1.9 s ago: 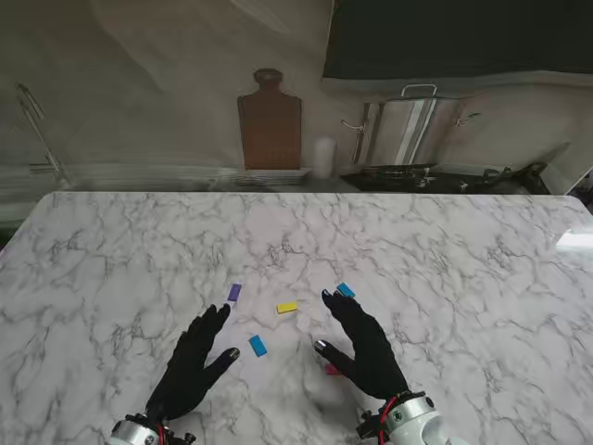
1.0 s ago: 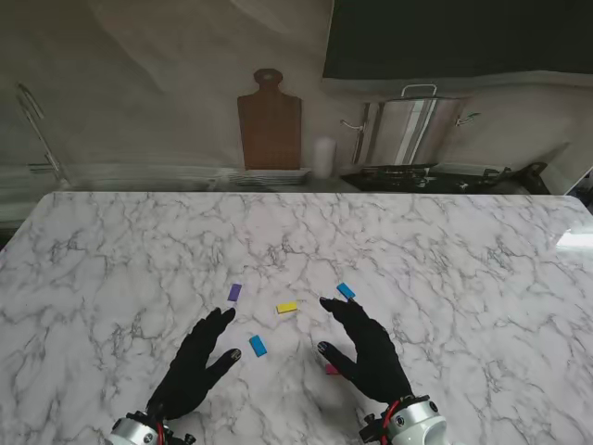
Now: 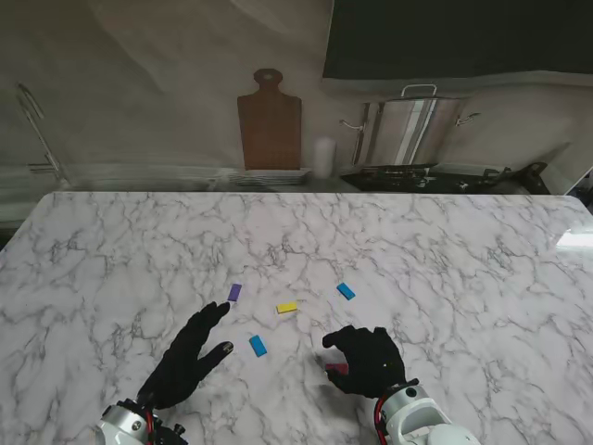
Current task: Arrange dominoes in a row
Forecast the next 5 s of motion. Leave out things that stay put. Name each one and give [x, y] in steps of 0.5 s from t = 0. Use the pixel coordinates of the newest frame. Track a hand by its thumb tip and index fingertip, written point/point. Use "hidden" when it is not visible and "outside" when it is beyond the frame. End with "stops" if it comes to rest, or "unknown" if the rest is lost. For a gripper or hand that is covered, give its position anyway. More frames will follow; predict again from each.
right hand: [329, 373]/[325, 343] [331, 378]/[327, 352] [332, 378]/[329, 358] [333, 377]/[328, 362] stops

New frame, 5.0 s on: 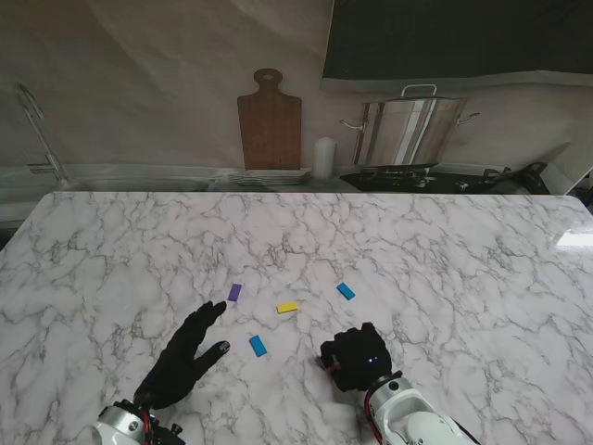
pink domino: [336, 367] [337, 361] [332, 359] [325, 358] [319, 357] [309, 358] [297, 364] [291, 371] stops
right hand: [334, 372]/[327, 364] [333, 364]/[329, 357] [328, 362]/[324, 354] [321, 361]/[318, 353] [316, 361]/[313, 352] [305, 364]/[305, 352] [293, 369]/[296, 357] [287, 374]/[290, 363] stops

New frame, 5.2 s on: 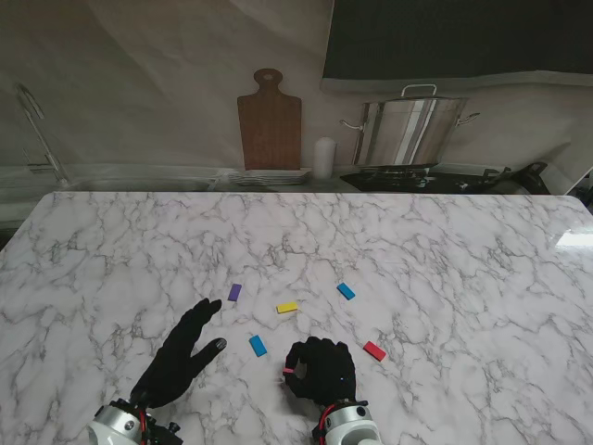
right hand: [285, 376]/[289, 366] [284, 376]/[288, 366] [284, 378]/[286, 367] [283, 379]/[285, 366] [290, 375]/[292, 354] [316, 359]/[321, 335] [357, 359]/[361, 336] [371, 359]/[375, 337] [372, 359]/[374, 339] [370, 360]/[369, 341] [368, 360]/[368, 342]

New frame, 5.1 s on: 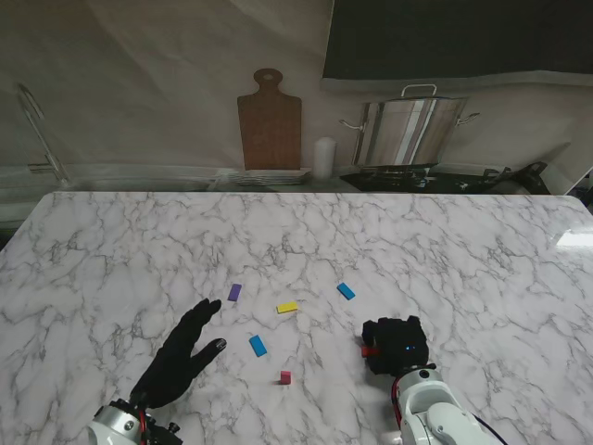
red domino: [372, 351] [372, 351] [372, 350] [372, 351] [372, 351] [367, 343] [356, 340] [340, 341] [323, 343] [306, 346] [291, 351]
right hand: [368, 360]/[368, 342] [372, 359]/[367, 344] [371, 358]/[364, 343] [370, 358]/[365, 345] [368, 357]/[365, 346] [364, 347]/[361, 337] [355, 344]/[353, 333] [339, 345]/[339, 334] [321, 347]/[324, 335] [302, 350]/[307, 338] [288, 355]/[292, 343]

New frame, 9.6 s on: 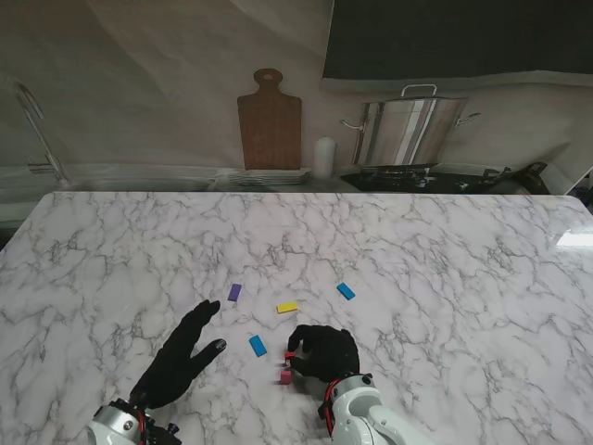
right hand: [287, 362]/[291, 349] [288, 362]/[294, 350] [287, 363]/[292, 349] [286, 363]/[291, 348] [287, 357]/[290, 341] [290, 347]/[292, 330] [304, 331]/[305, 312] [327, 316]/[327, 299] [345, 302]/[345, 285] [347, 299]/[353, 282] [345, 299]/[349, 281]

